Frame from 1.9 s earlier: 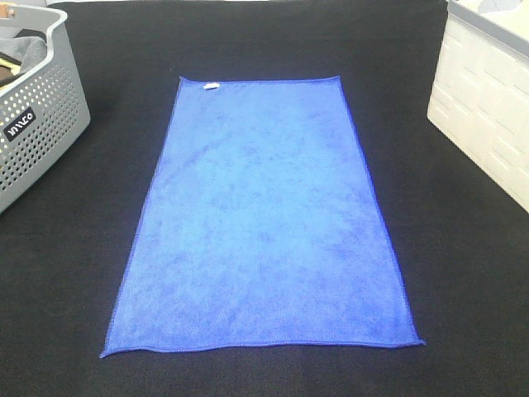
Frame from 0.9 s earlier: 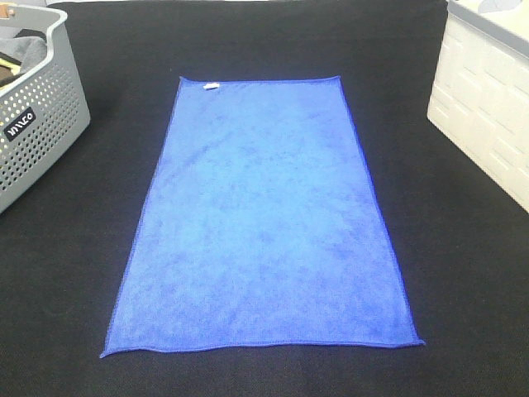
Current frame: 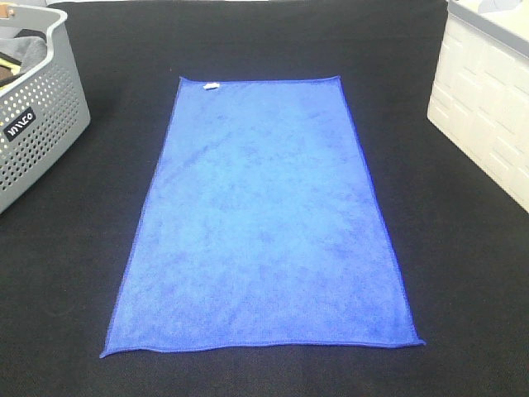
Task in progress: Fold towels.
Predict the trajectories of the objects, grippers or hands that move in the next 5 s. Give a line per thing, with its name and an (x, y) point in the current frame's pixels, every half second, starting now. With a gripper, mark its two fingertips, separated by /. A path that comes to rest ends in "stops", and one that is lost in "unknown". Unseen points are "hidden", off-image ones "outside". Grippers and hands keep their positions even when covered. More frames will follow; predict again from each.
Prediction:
left gripper: outside outside outside outside outside outside (74, 265)/(18, 296) (109, 275)/(65, 310) (154, 277)/(118, 303) (159, 279)/(137, 296) (136, 285)/(133, 292)
right gripper: outside outside outside outside outside outside (458, 271)/(521, 296) (398, 273)/(460, 297) (354, 281)/(409, 299) (352, 287)/(387, 299) (376, 292)/(381, 299)

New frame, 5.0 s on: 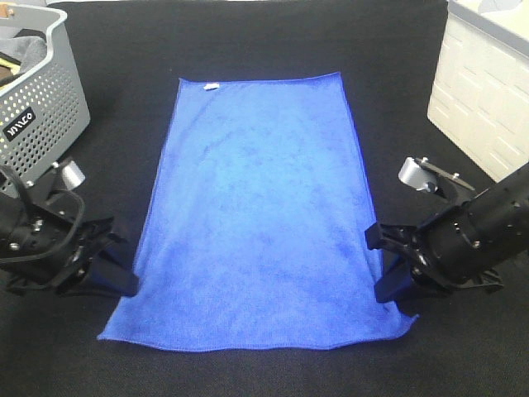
blue towel: (260, 220) (261, 243) (260, 241) (258, 196) (258, 169) (258, 161) (259, 156) stops
left gripper: (136, 285)/(133, 292) (112, 321)/(108, 329) (101, 315)/(97, 323) (134, 204)/(130, 210) (162, 121)/(157, 126) (171, 107)/(162, 113) (178, 99)/(163, 108) (184, 110)/(153, 126) (165, 148)/(126, 165) (166, 169)/(139, 179) (171, 186)/(159, 188)
right gripper: (376, 292)/(381, 299) (395, 319)/(400, 326) (396, 298)/(401, 305) (361, 187)/(366, 192) (337, 115)/(345, 119) (333, 107)/(347, 112) (330, 105)/(353, 111) (329, 119)/(370, 126) (343, 147)/(387, 159) (347, 165)/(376, 173) (348, 181)/(360, 184)

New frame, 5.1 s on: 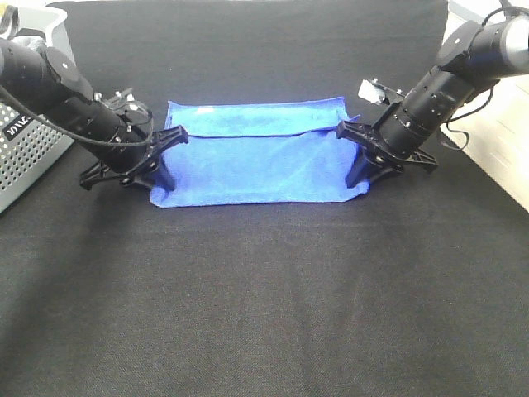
blue towel: (259, 156) (257, 164) (255, 195) (255, 189) (252, 169) (251, 167) (251, 168) (252, 168) (231, 162) (204, 150) (250, 160)
left gripper: (172, 188)/(161, 189) (158, 206)/(152, 207) (136, 235)/(130, 237) (137, 211)/(132, 213) (150, 161)/(145, 163) (162, 155)/(141, 159) (171, 158)/(125, 173) (173, 163)/(145, 171) (146, 141)/(135, 145) (132, 88)/(123, 91) (256, 112)/(241, 119)
right gripper: (348, 184)/(358, 185) (362, 185)/(369, 187) (379, 216)/(385, 217) (380, 202)/(386, 203) (364, 156)/(371, 157) (351, 150)/(376, 155) (347, 142)/(387, 154) (346, 137)/(390, 151) (347, 138)/(391, 151) (348, 143)/(391, 156) (351, 128)/(395, 143)

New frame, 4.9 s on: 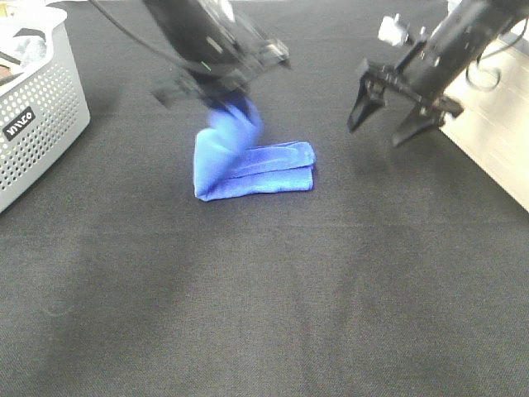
blue towel: (250, 159) (256, 169) stops
left gripper: (247, 113)/(236, 117) (312, 106)/(271, 133) (272, 76)/(229, 105) (225, 46)/(183, 75) (216, 45)/(172, 72) (207, 44)/(160, 66) (161, 13)/(103, 18) outside outside outside outside
right gripper: (350, 129)/(394, 144) (353, 123)/(397, 138) (298, 127)/(336, 149) (238, 131)/(269, 161) (265, 123)/(295, 153) (315, 102)/(347, 129) (369, 42)/(417, 62) outside outside outside outside

